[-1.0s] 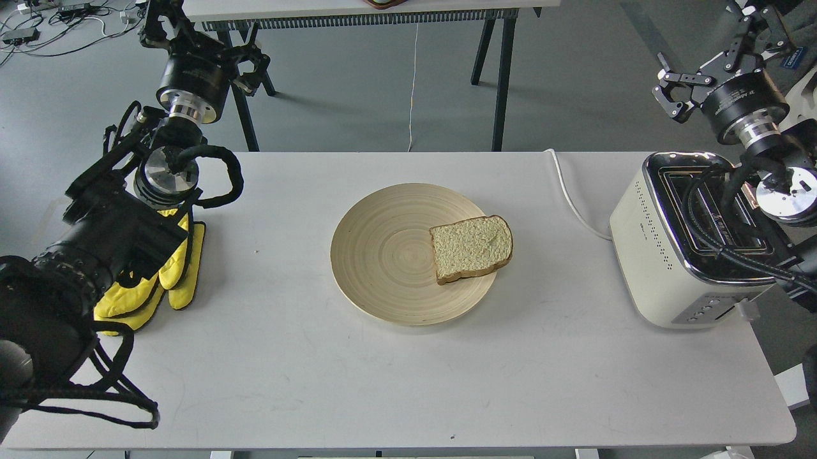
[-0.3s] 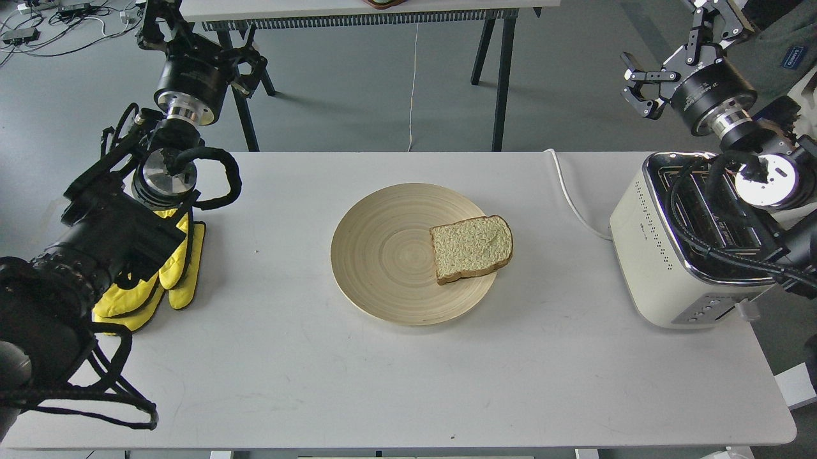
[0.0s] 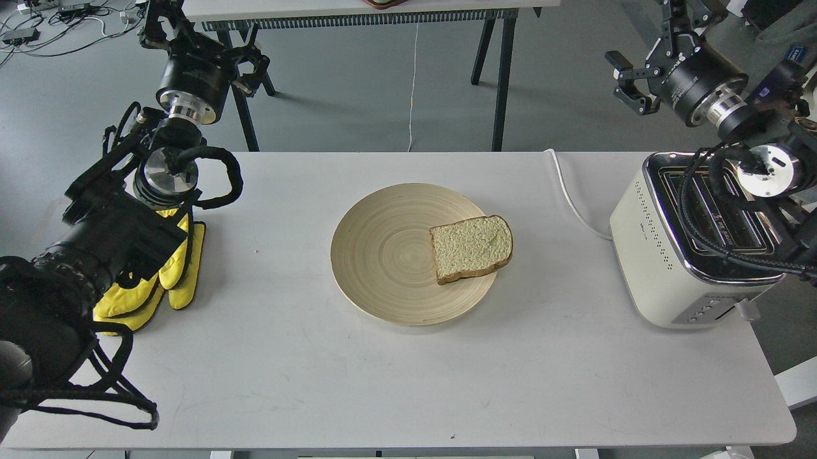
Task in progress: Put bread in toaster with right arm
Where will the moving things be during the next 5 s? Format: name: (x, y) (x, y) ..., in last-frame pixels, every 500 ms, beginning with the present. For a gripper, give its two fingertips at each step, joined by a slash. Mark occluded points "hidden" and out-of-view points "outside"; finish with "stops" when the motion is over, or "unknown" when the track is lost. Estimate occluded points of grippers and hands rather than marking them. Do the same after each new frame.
slice of bread: (471, 249) (471, 249) (471, 249) (471, 249) (471, 249) (470, 249) (475, 238) (565, 152) (685, 149) (741, 171) (734, 185)
robot's right gripper: outside/(610, 49) (568, 93)/(581, 132) (513, 200)/(540, 211) (503, 224)/(529, 232) (495, 234)/(513, 240) (501, 238)/(504, 239) (501, 227)/(502, 227) (604, 121)/(606, 122) (757, 107)/(759, 106) (788, 141)/(791, 141) (776, 154)/(779, 154)

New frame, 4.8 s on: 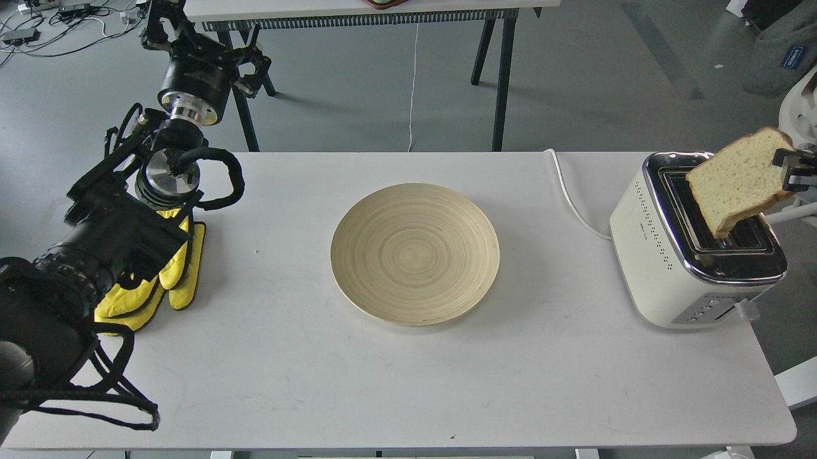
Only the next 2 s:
slice of bread: (740, 181) (723, 193) (705, 205) (696, 212) (696, 212)
robot's right gripper: (780, 157)/(783, 157) (760, 163)/(763, 163) (713, 188)/(768, 184) (675, 73)/(709, 103) outside/(603, 46)

